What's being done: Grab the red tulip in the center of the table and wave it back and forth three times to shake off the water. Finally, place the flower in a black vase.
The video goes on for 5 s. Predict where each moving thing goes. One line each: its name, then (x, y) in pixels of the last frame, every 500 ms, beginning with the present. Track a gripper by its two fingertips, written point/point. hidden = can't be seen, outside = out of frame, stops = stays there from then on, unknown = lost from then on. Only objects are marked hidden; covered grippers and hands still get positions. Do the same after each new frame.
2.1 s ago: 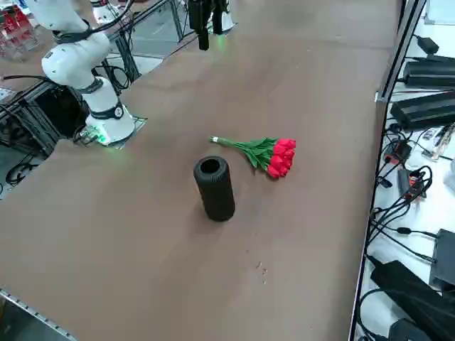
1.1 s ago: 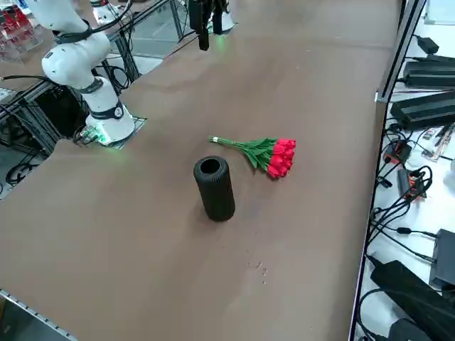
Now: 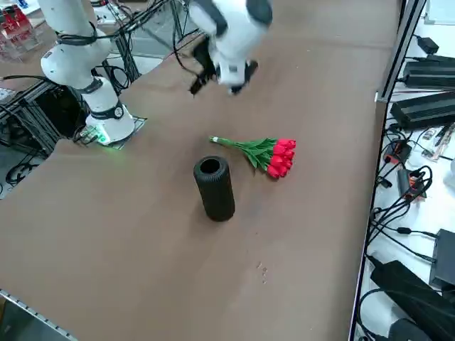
red tulip bouquet: (264, 153) (264, 153) (264, 153) (264, 153) (264, 154) (263, 156) (267, 151) (285, 130) (303, 108) (298, 71) (286, 27)
gripper: (193, 93)/(209, 75) (213, 132)/(229, 115) (227, 151)/(242, 135) (233, 155)/(247, 138) (235, 156)/(247, 141) (237, 154)/(244, 146) (239, 153)/(241, 150) (248, 152)/(250, 149) (270, 120)/(273, 118) (280, 96)/(283, 94) (257, 67)/(262, 65)

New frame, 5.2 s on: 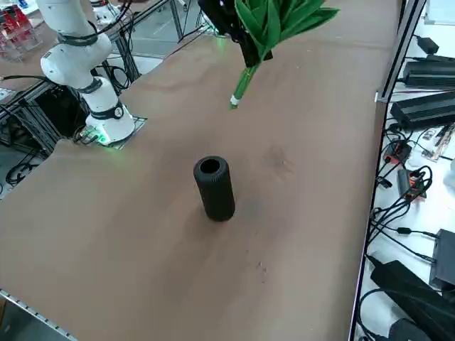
red tulip bouquet: (280, 6) (309, 2) (317, 0) (303, 0) (289, 0) (291, 2) (290, 2) (287, 1) (284, 0) (289, 0) (297, 0)
gripper: (256, 65)/(262, 62) (300, 27)/(303, 24) (297, 1)/outside (285, 17)/(289, 16) (262, 51)/(266, 49) (257, 61)/(261, 58) (289, 16)/(292, 14) (285, 2)/(288, 0) (265, 28)/(269, 27) (235, 61)/(239, 59) (274, 25)/(277, 23)

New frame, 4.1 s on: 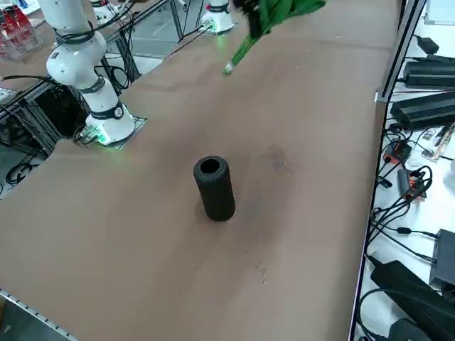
red tulip bouquet: (283, 0) (291, 0) (300, 0) (300, 0) (279, 0) (259, 3) (247, 23) (239, 66) (234, 101) (235, 115) (236, 131)
gripper: (255, 41)/(259, 39) (239, 58)/(243, 56) (281, 13)/(284, 11) outside (268, 11)/(272, 10) (230, 46)/(234, 44) (214, 79)/(219, 77) (205, 127)/(211, 125) (212, 142)/(218, 140) (220, 147)/(226, 146) (220, 150)/(226, 149)

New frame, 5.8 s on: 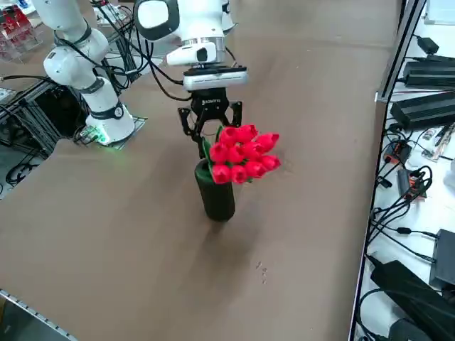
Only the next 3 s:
red tulip bouquet: (238, 156) (245, 150) (252, 144) (258, 140) stops
gripper: (204, 156)/(227, 153) (187, 135)/(224, 132) (182, 93)/(216, 90) (159, 67)/(191, 54) (165, 66)/(187, 49) (195, 65)/(211, 49) (209, 49)/(220, 34)

